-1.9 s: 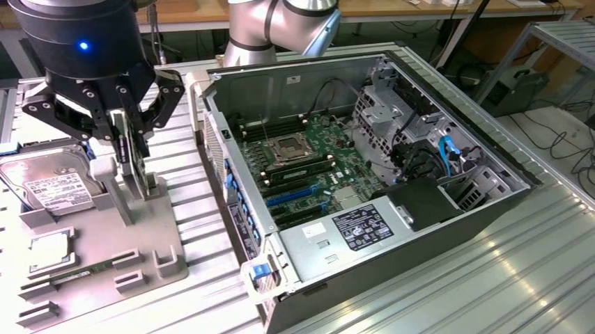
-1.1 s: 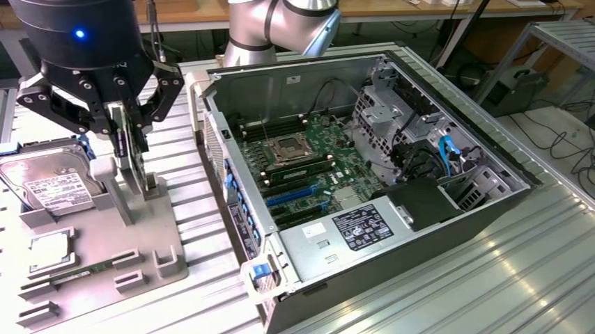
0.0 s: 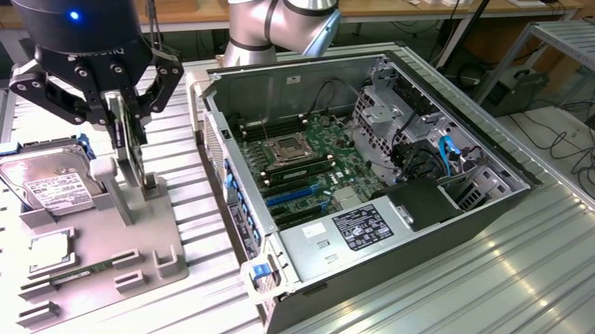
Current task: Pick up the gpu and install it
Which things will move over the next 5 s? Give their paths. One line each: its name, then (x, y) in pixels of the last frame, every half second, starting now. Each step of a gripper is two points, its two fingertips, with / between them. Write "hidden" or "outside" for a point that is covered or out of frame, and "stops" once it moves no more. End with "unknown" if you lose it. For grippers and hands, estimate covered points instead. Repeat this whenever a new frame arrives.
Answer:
black graphics card: (126, 142) (125, 136) (123, 132) (122, 128) (121, 122) (119, 116) (117, 110) (115, 104) (114, 98) (112, 91) (110, 85)
gripper: (140, 139)/(121, 142) (138, 135)/(120, 138) (137, 131)/(119, 134) (136, 126)/(117, 130) (135, 122)/(116, 125) (134, 117)/(114, 120) (133, 112)/(113, 115) (131, 106)/(111, 108) (130, 100)/(109, 103) (129, 94)/(108, 97) (127, 88)/(106, 91)

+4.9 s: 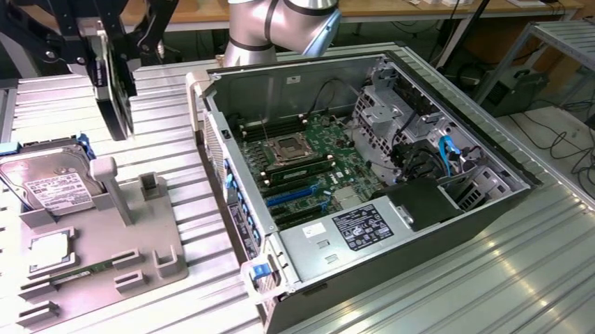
black graphics card: (111, 86) (109, 80) (108, 73) (106, 67) (104, 61) (103, 56) (104, 57) (112, 63) (121, 67) (129, 66) (138, 64)
gripper: (128, 90)/(106, 92) (126, 84)/(105, 86) (125, 78)/(103, 80) (123, 70)/(101, 73) (121, 62)/(98, 65) (121, 61)/(97, 63) (121, 63)/(98, 65) (125, 72)/(102, 74) (140, 72)/(119, 75) (150, 71)/(128, 74) (156, 71)/(135, 73)

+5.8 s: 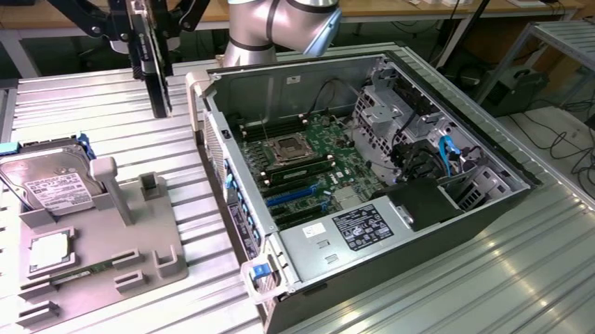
black graphics card: (152, 61) (156, 61) (161, 60) (166, 59) (174, 57) (180, 57) (186, 57) (193, 57) (199, 57) (205, 57) (211, 57)
gripper: (164, 70)/(143, 72) (168, 70)/(147, 72) (171, 69)/(151, 71) (176, 69)/(156, 71) (181, 68)/(161, 70) (186, 68)/(166, 70) (192, 67)/(173, 69) (197, 66)/(178, 69) (201, 66)/(183, 68) (206, 66)/(188, 68) (215, 65)/(197, 67)

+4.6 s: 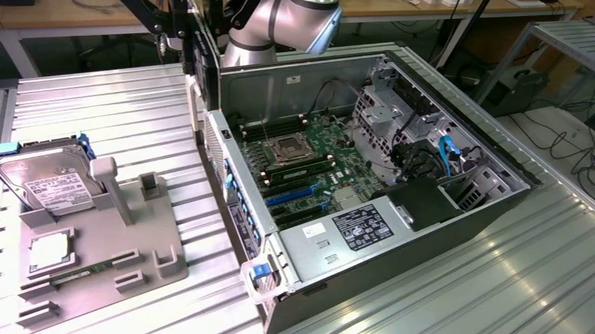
black graphics card: (206, 57) (213, 57) (219, 57) (227, 57) (236, 57) (244, 58) (252, 58) (261, 59) (268, 59) (276, 59) (284, 59)
gripper: (209, 66)/(190, 68) (216, 65)/(198, 67) (223, 64)/(205, 66) (232, 64)/(215, 65) (239, 63)/(222, 65) (245, 63)/(228, 65) (251, 64)/(235, 66) (257, 66)/(241, 68) (263, 67)/(247, 69) (271, 67)/(255, 69) (277, 67)/(262, 69)

